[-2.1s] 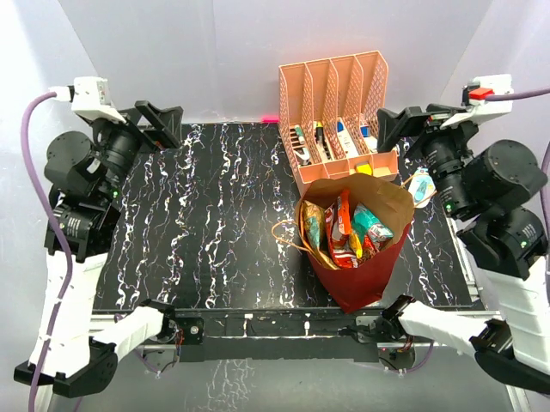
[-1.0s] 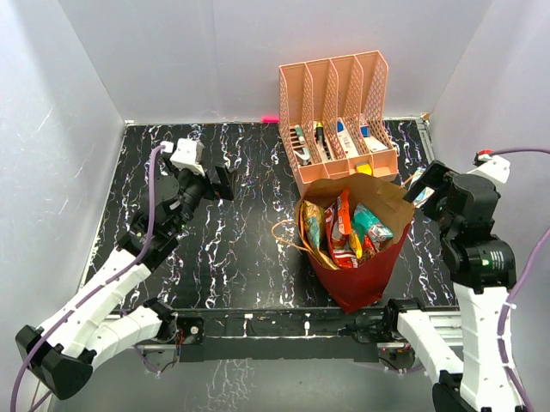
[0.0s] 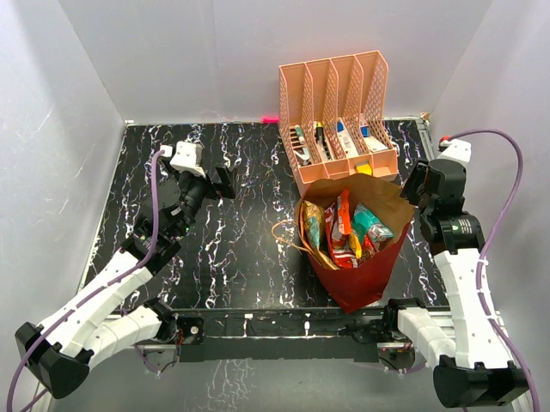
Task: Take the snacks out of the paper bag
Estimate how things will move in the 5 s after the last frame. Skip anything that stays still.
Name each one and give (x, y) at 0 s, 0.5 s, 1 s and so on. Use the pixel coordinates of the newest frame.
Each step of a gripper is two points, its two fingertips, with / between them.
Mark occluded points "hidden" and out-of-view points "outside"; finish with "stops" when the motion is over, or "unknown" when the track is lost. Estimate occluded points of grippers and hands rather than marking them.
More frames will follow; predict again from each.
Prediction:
red paper bag: (354, 237) (354, 237) (355, 232) (359, 225) (348, 232) (347, 233) (348, 233) (348, 233) (348, 232) (350, 230) (352, 228)
red Doritos bag: (339, 238) (339, 238) (340, 234) (344, 224) (331, 226) (330, 227) (331, 227) (333, 226) (337, 220) (330, 201) (299, 165)
orange Fox's candy bag: (342, 217) (342, 217) (346, 213) (358, 204) (350, 205) (349, 206) (349, 206) (350, 206) stops
teal snack bag: (370, 227) (370, 227) (375, 221) (384, 211) (373, 209) (372, 209) (372, 209) (373, 209) (374, 210) (376, 212) (378, 214)
gold chip bag: (319, 233) (319, 233) (321, 232) (330, 227) (324, 232) (323, 233) (324, 233) (325, 233) (326, 233) (329, 232) (333, 230)
left gripper: (238, 183)/(234, 199) (241, 183)/(237, 199) (241, 183)/(238, 199) (247, 179)/(242, 196) (282, 174)/(263, 194) (312, 215)/(300, 226) (321, 224)/(318, 234) (323, 222)/(321, 229) (323, 213)/(322, 217) (317, 188)/(316, 192) (293, 148)/(291, 153)
right gripper: (401, 195)/(412, 203) (408, 186)/(412, 191) (413, 176)/(416, 180) (408, 169)/(411, 174) (388, 162)/(392, 167) (388, 162)/(391, 167) (388, 164)/(391, 169) (390, 167)/(392, 171) (392, 169)/(395, 173) (399, 171)/(401, 175) (413, 174)/(415, 178)

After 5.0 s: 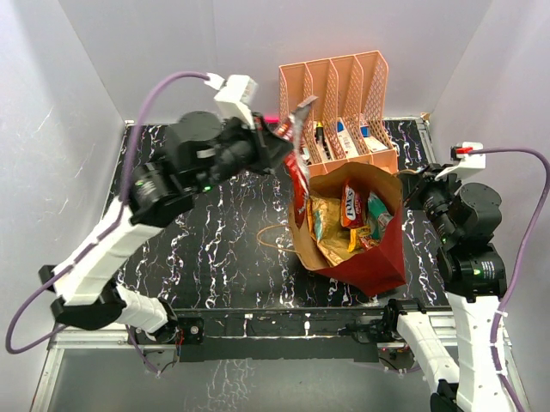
red Doritos bag: (297, 163) (202, 178) (231, 173) (228, 154) (227, 147) (199, 173) stops
left gripper: (291, 145)/(290, 150) (210, 167)/(208, 172) (227, 166)/(225, 170) (227, 138)/(225, 142) (203, 145)/(201, 149) (172, 179)/(170, 187) (188, 174)/(180, 188) (242, 169)/(226, 185) (302, 183)/(288, 196) (363, 201)/(352, 214) (369, 204)/(359, 215)
right gripper: (414, 174)/(416, 179) (416, 174)/(418, 179) (411, 174)/(413, 179) (400, 174)/(403, 178) (398, 173)/(401, 178) (396, 174)/(399, 178) (393, 175)/(396, 179) (389, 177)/(392, 182) (384, 180)/(387, 184) stops

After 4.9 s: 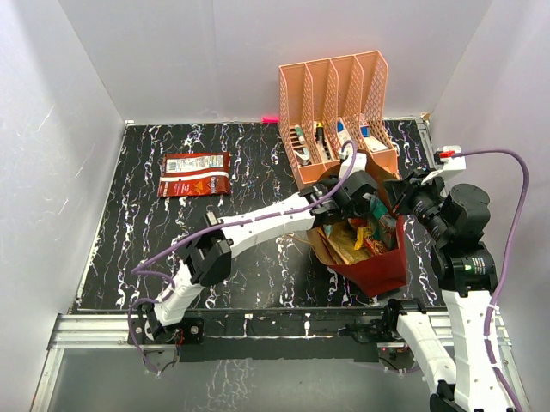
red paper bag: (359, 223) (359, 223) (359, 223) (359, 223) (359, 223) (359, 223) (359, 223) (359, 223) (359, 223) (360, 223) (350, 230)
orange Fox's candy bag: (357, 204) (358, 205) (348, 204) (310, 181) (235, 165) (198, 153) (191, 159) (186, 166) (189, 173) stops
teal snack bag: (382, 219) (382, 219) (382, 219) (382, 220) (382, 220) (382, 220) (382, 220) (382, 220) (382, 220) (382, 219) (369, 216)
left gripper: (370, 204)/(359, 215) (365, 204)/(361, 209) (350, 195)/(347, 199) (302, 174)/(299, 179) (233, 158)/(231, 164) (192, 138)/(190, 142) (181, 153)/(180, 158) (173, 170)/(172, 175) (175, 180)/(173, 188) (182, 168)/(173, 191) (212, 177)/(195, 197)
right gripper: (383, 181)/(386, 185) (383, 181)/(386, 185) (387, 182)/(390, 186) (389, 183)/(392, 188) (388, 185)/(391, 189) (388, 182)/(390, 186) (387, 182)/(390, 186) (387, 182)/(389, 186) (389, 181)/(391, 185) (397, 176)/(400, 180) (375, 180)/(378, 184)

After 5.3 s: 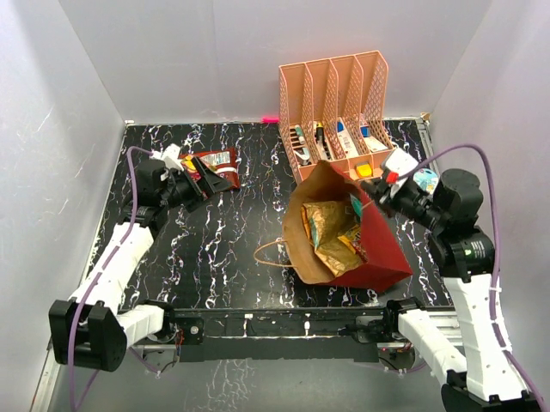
red paper bag: (344, 234) (334, 246) (340, 244) (345, 242) (347, 246) (350, 251) (352, 258) (355, 265) (358, 267) (350, 251) (347, 250)
teal snack bag: (360, 215) (329, 229) (337, 227) (345, 224) (346, 226) (345, 229) (348, 237) (353, 247) (353, 249) (342, 233) (342, 231)
gold chip bag: (332, 235) (312, 246) (319, 247) (325, 247) (327, 246) (329, 245) (332, 258) (336, 276) (338, 278) (331, 263) (329, 263)
left gripper: (232, 184)/(210, 201) (260, 203)/(241, 220) (303, 214)/(290, 232) (337, 222)/(329, 240) (332, 223)/(323, 242) (324, 224)/(313, 243) (311, 242)/(297, 260) (295, 263)/(278, 281) (322, 270)/(295, 286) (326, 267)/(310, 282) (343, 248)/(336, 263)
right gripper: (361, 183)/(363, 187) (348, 208)/(351, 212) (367, 203)/(369, 207) (382, 200)/(384, 204) (375, 202)/(378, 207) (366, 205)/(368, 210) (377, 209)/(380, 214) (395, 214)/(398, 218) (373, 187)/(375, 191) (362, 181)/(365, 186) (361, 184)/(363, 188)

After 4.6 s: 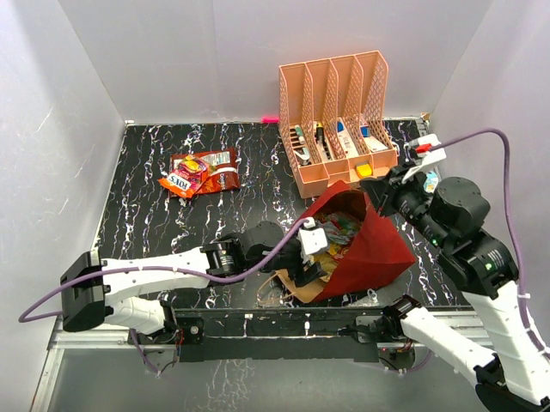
red paper bag: (348, 246) (346, 251) (348, 251) (349, 250) (345, 254) (348, 252) (354, 245) (370, 231) (363, 241) stops
teal snack bag: (339, 228) (343, 232) (345, 230) (345, 231) (333, 239) (297, 225) (238, 186) (209, 162) (220, 169) (216, 169) (215, 161)
gold chip bag: (329, 258) (328, 265) (328, 262) (327, 261) (328, 268) (328, 263) (329, 249) (351, 220) (341, 235) (336, 245) (336, 245)
left gripper: (327, 266)/(314, 282) (349, 242)/(344, 257) (351, 236)/(349, 250) (343, 234)/(343, 240) (322, 238)/(322, 243) (275, 224)/(274, 230) (228, 185)/(226, 191) (201, 158)/(200, 163) (207, 175)/(206, 179) (202, 183)/(205, 186) (201, 176)/(205, 180)
right gripper: (360, 180)/(363, 185) (361, 185)/(363, 190) (359, 185)/(362, 189) (360, 185)/(362, 189) (363, 187)/(365, 191) (370, 183)/(372, 188) (387, 175)/(389, 180) (389, 180)/(391, 185) (382, 174)/(384, 179) stops

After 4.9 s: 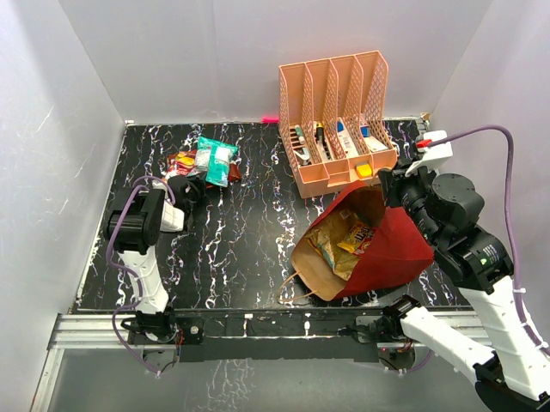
gold chip bag: (336, 245) (336, 245) (336, 245) (333, 244) (333, 244) (333, 244) (333, 244) (335, 242) (340, 240) (348, 257) (348, 257)
left gripper: (201, 176)/(205, 179) (200, 175)/(208, 183) (201, 166)/(200, 195) (253, 197)/(237, 220) (308, 253)/(293, 271) (329, 263)/(320, 279) (333, 258)/(327, 273) (336, 257)/(331, 268) (335, 257)/(333, 263) (342, 241)/(339, 246) (342, 236)/(339, 241)
right gripper: (379, 173)/(382, 178) (379, 173)/(382, 178) (378, 173)/(380, 178) (371, 174)/(374, 179) (368, 174)/(370, 179) (367, 174)/(370, 179) (367, 174)/(370, 179) (367, 174)/(370, 179) (367, 174)/(370, 179) (374, 173)/(377, 179) (378, 173)/(380, 178)

